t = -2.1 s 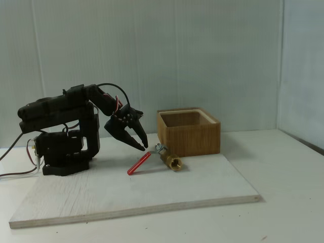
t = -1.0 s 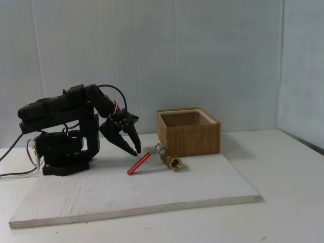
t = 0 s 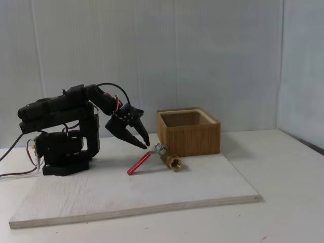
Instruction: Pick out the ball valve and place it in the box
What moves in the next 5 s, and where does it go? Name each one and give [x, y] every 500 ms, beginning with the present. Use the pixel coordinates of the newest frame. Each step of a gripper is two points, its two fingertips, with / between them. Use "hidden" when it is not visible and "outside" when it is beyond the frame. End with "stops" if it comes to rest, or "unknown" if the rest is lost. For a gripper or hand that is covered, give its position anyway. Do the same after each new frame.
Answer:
gripper: [147, 151]/[147, 151] [149, 131]/[149, 131] [150, 107]/[150, 107] [159, 91]/[159, 91] [160, 106]/[160, 106] [156, 118]/[159, 118] [158, 117]/[177, 110] [151, 131]/[172, 127] [146, 141]/[165, 137] [146, 142]/[164, 136] [156, 135]/[172, 129]

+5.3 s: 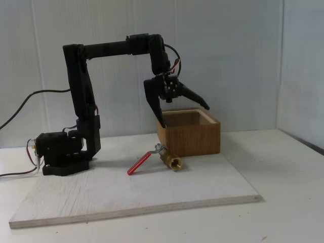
gripper: [165, 129]/[171, 121] [168, 127]/[151, 123] [171, 126]/[140, 128] [172, 121]/[142, 128] [162, 127]/[140, 137] [164, 141]/[140, 154] [166, 138]/[139, 147] [177, 147]/[155, 160] [182, 157]/[163, 171] [174, 160]/[154, 173] [172, 160]/[152, 173]

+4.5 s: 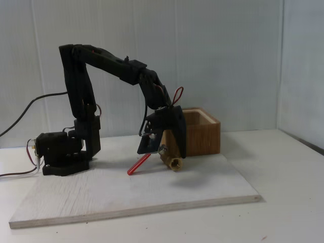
gripper: [174, 160]/[154, 173] [172, 160]/[152, 173] [170, 163]/[151, 176] [176, 160]/[157, 172] [179, 165]/[161, 178] [178, 166]/[161, 179] [169, 163]/[151, 174] [171, 161]/[154, 172] [172, 162]/[165, 167] [169, 168]/[162, 173] [169, 168]/[165, 170]

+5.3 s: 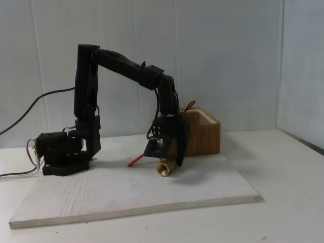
brass ball valve with red handle: [158, 161] [155, 160] [150, 157] [151, 158] [154, 161] [156, 163] [156, 158] [155, 153] [154, 144] [155, 128] [158, 113]
gripper: [169, 168]/[165, 170] [159, 160]/[156, 162] [156, 156]/[153, 158] [157, 159]/[153, 160] [168, 173]/[165, 174] [168, 173]/[165, 175] [170, 170]/[167, 171] [159, 150]/[156, 151] [159, 148]/[156, 149] [154, 128]/[151, 129] [164, 114]/[161, 115]

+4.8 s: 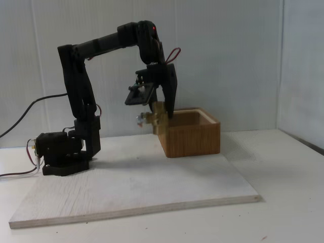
brass ball valve with red handle: [155, 118] [162, 104] [175, 100] [177, 104] [177, 109] [177, 115] [177, 124] [177, 124] [177, 124] [177, 126] [177, 133]
gripper: [158, 120]/[156, 121] [169, 105]/[167, 106] [182, 97]/[179, 99] [192, 101]/[190, 103] [191, 113]/[188, 114] [187, 118]/[184, 119] [189, 128]/[186, 129] [190, 127]/[187, 129] [190, 127]/[187, 129] [190, 127]/[186, 129] [189, 127]/[185, 130]

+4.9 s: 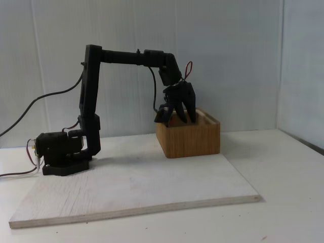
gripper: [190, 127]/[185, 129] [187, 127]/[182, 129] [185, 110]/[170, 116] [187, 84]/[171, 94] [193, 70]/[178, 76] [179, 48]/[174, 44] [172, 51]/[168, 44] [162, 78]/[158, 69] [164, 110]/[162, 102] [163, 132]/[162, 126] [159, 138]/[158, 132]

